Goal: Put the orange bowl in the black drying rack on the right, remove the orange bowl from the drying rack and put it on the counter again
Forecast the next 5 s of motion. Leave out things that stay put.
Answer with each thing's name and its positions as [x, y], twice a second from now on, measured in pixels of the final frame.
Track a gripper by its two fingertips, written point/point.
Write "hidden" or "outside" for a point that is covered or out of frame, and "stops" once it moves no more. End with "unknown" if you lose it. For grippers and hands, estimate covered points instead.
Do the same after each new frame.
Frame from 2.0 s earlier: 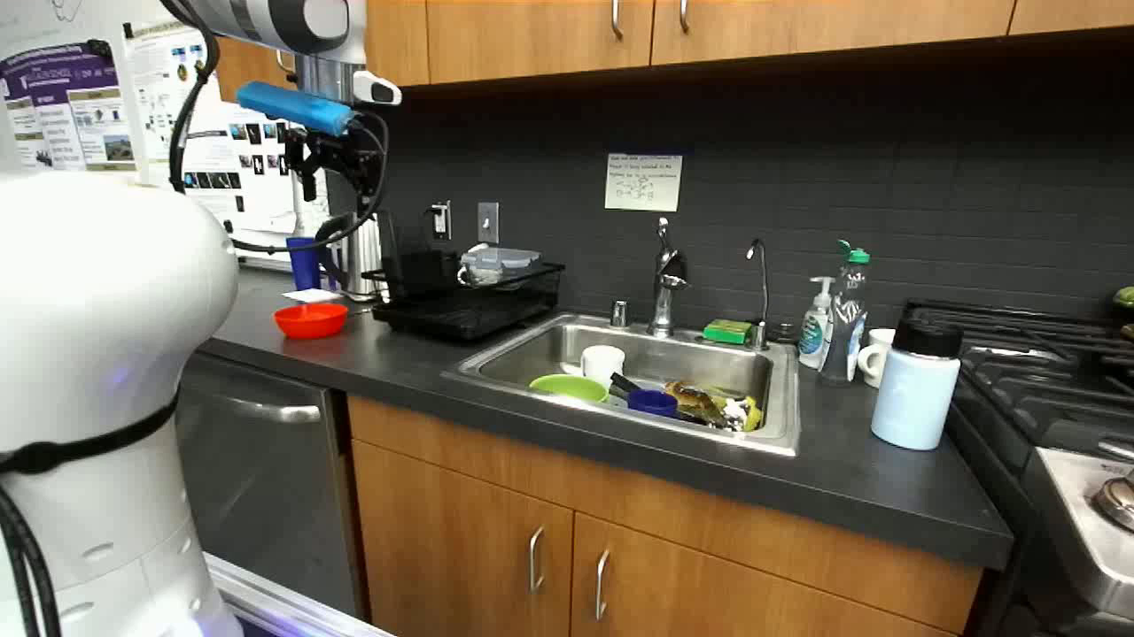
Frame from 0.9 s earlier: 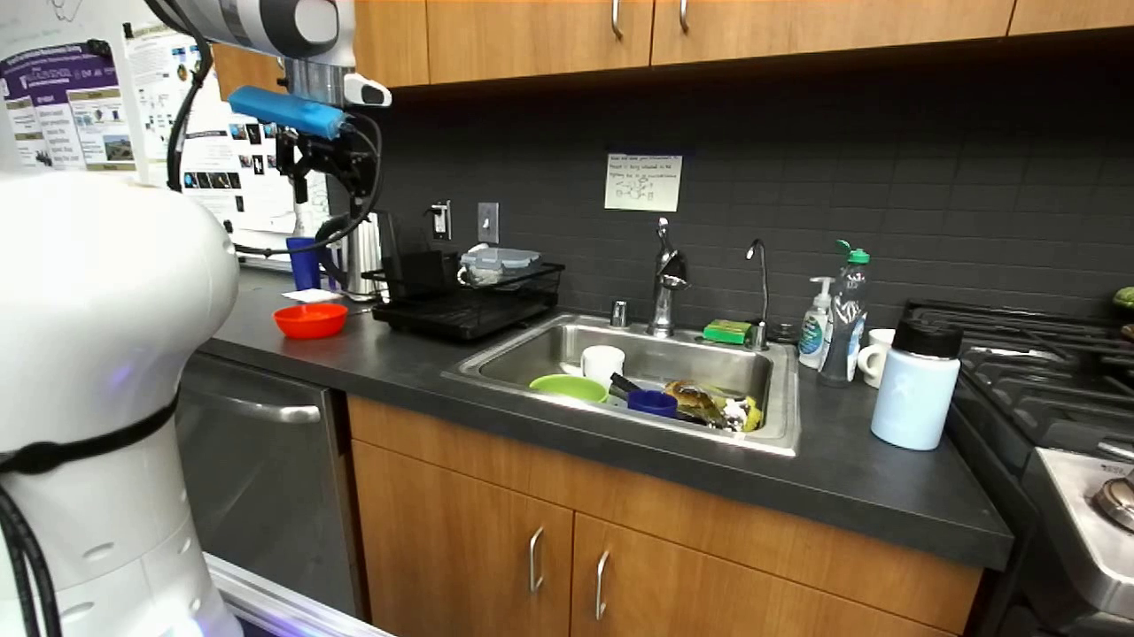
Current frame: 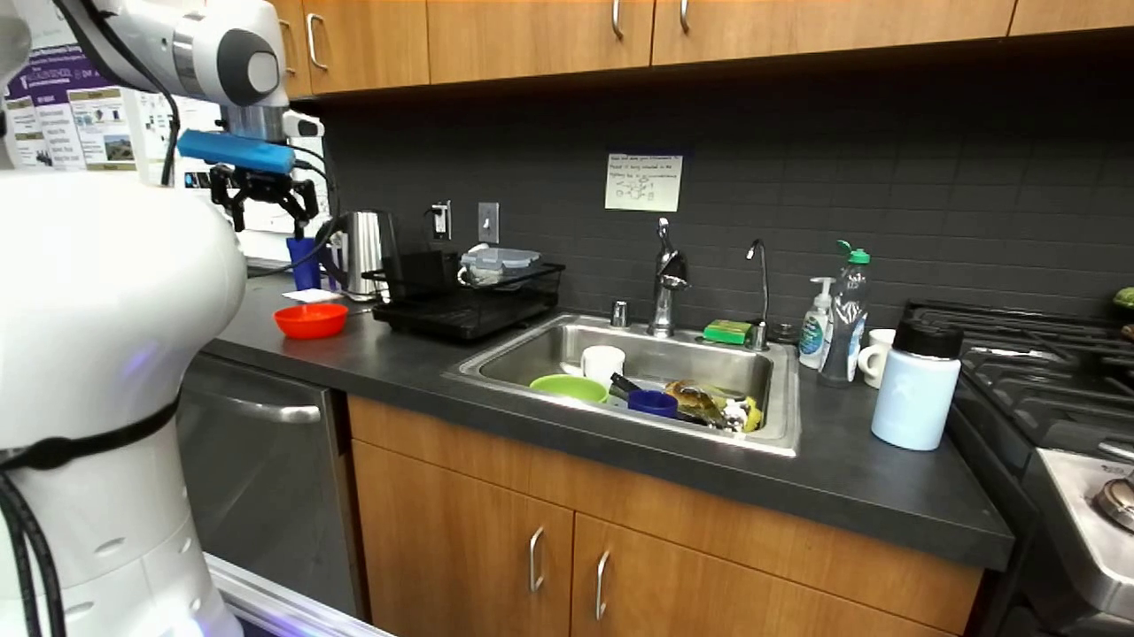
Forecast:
orange bowl: [312, 320] [312, 320] [312, 320] [312, 320] [312, 320] [312, 320] [312, 320] [310, 321] [305, 323] [303, 322] [284, 301]
gripper: [299, 243]/[245, 234] [283, 256]/[233, 255] [288, 264]/[252, 259] [294, 285]/[265, 278] [337, 302]/[312, 296] [343, 314]/[319, 308] [342, 321]/[317, 315] [342, 325]/[318, 319] [333, 331]/[324, 329] [326, 326]/[324, 326] [317, 315]/[315, 315]

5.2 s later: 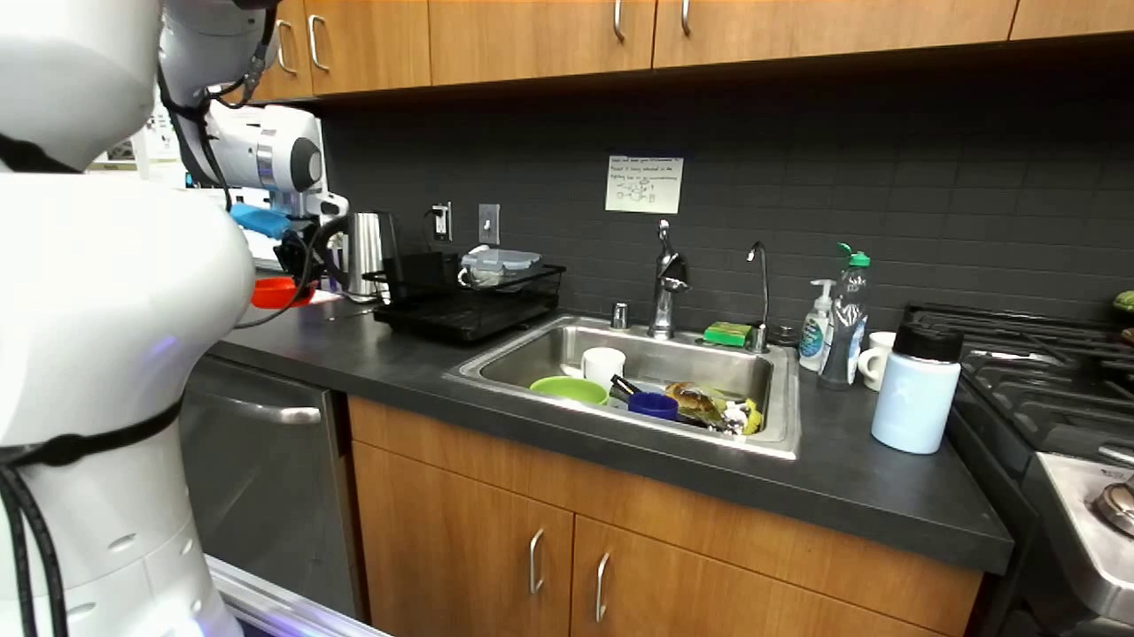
orange bowl: [276, 292] [281, 231] [337, 198] [381, 196] [408, 220] [415, 237] [422, 255] [430, 265] [440, 268] [455, 276] [442, 290]
gripper: [305, 299]/[303, 298] [307, 239]/[305, 238] [364, 207]/[363, 206] [404, 202]/[402, 201] [435, 237]/[434, 236] [447, 254]/[446, 253] [442, 273]/[440, 272] [446, 275]/[445, 274] [457, 279]/[456, 278] [469, 285]/[468, 284] [447, 299]/[447, 298]

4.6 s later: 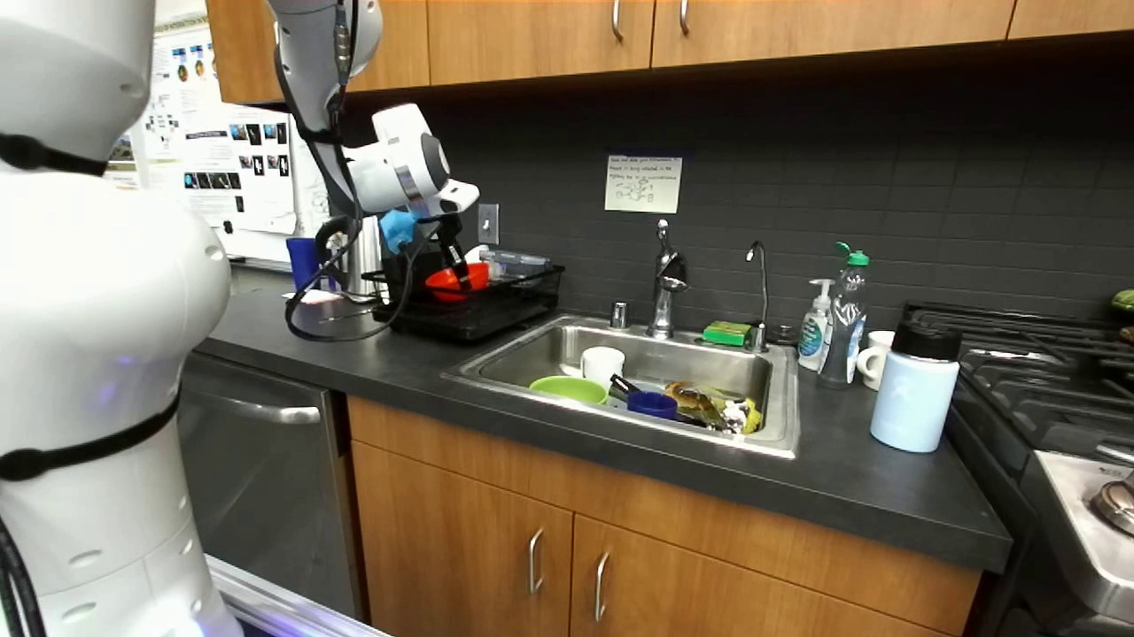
orange bowl: [457, 280] [439, 293] stops
gripper: [468, 289]/[468, 288] [442, 300]/[441, 297] [432, 296]/[426, 285] [428, 282]/[415, 266] [432, 243]/[413, 230] [342, 239]/[317, 219] [282, 219]/[243, 197] stops

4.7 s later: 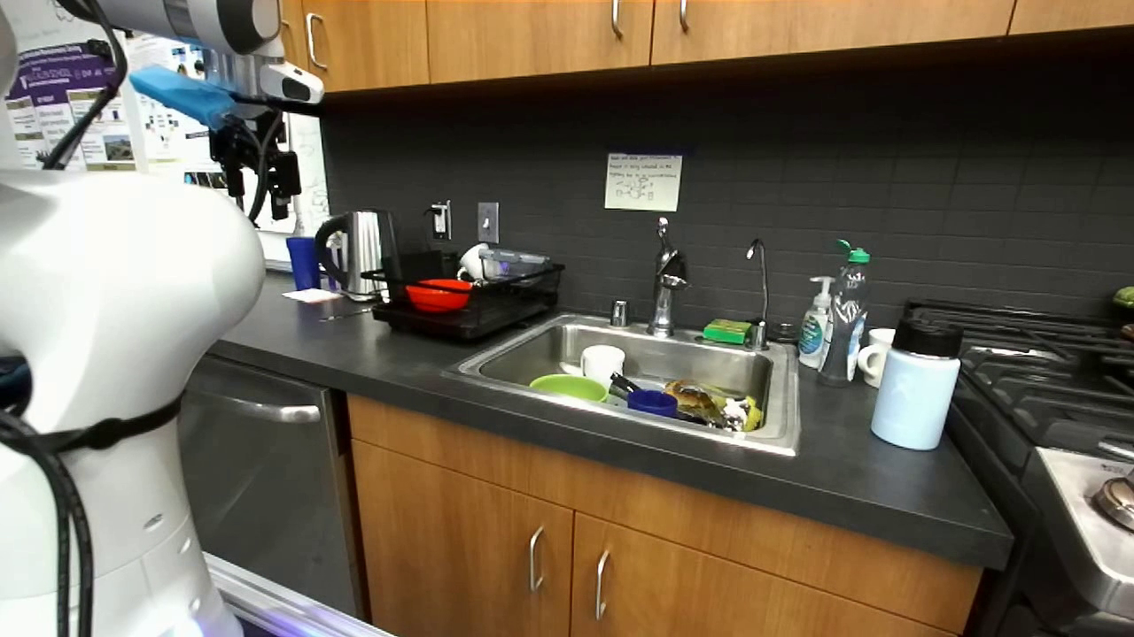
gripper: [281, 222]/[241, 201] [298, 219]/[262, 200] [333, 217]/[302, 199] [366, 218]/[340, 202] [405, 215]/[385, 200] [416, 235]/[397, 221] [416, 266]/[394, 255] [430, 266]/[402, 258] [440, 265]/[409, 263] [452, 269]/[420, 268] [458, 274]/[427, 273]

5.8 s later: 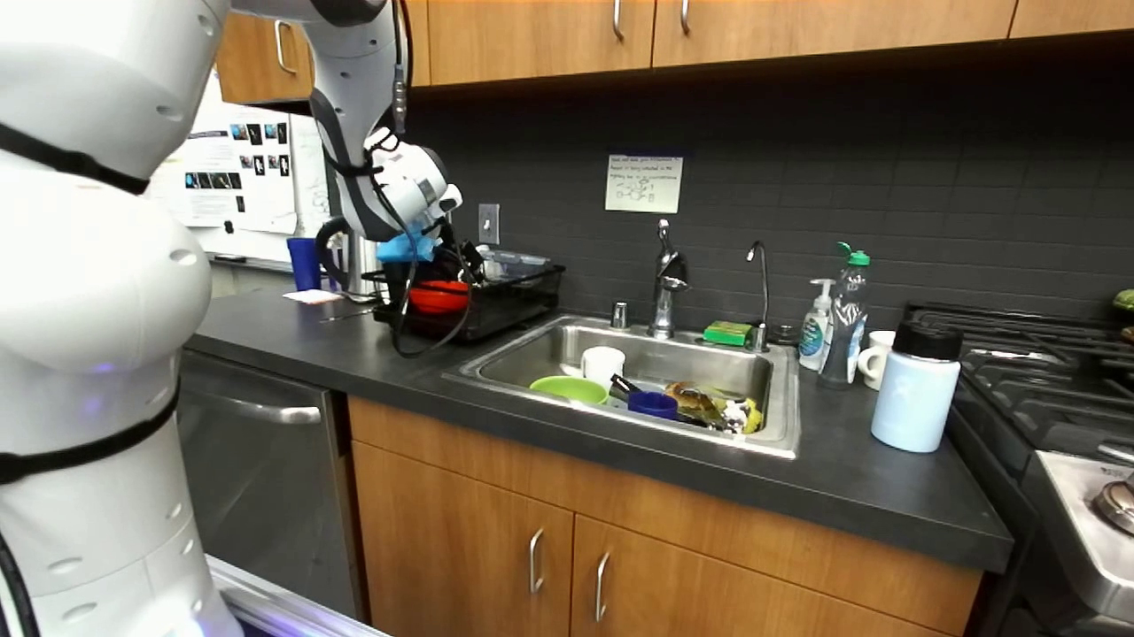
orange bowl: [439, 296] [438, 296] [436, 296] [436, 293] [436, 291] [434, 286] [424, 262] [409, 237] [391, 204] [344, 220] [296, 245]
gripper: [480, 281]/[452, 281] [479, 288]/[450, 288] [474, 292]/[447, 291] [471, 296]/[460, 296] [470, 295]/[467, 295] [466, 290]/[463, 290] [441, 238]/[438, 238] [425, 214]/[422, 215] [409, 179]/[406, 180] [361, 158]/[357, 158] [311, 212]/[306, 212]

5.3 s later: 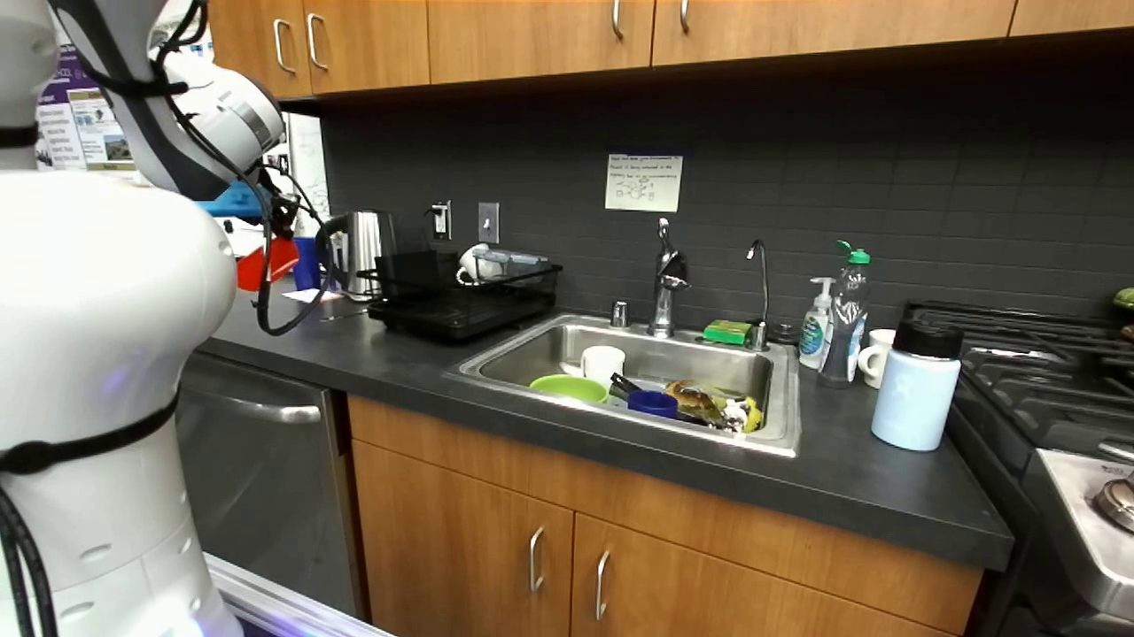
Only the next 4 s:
orange bowl: [264, 262] [237, 292] [235, 291] [270, 289] [314, 322] stops
gripper: [291, 238]/[286, 238] [262, 272]/[257, 272] [259, 270]/[254, 270] [295, 264]/[291, 264] [313, 269]/[297, 269] [324, 271]/[288, 270] [340, 278]/[303, 277] [343, 282]/[307, 281] [359, 285]/[324, 284]

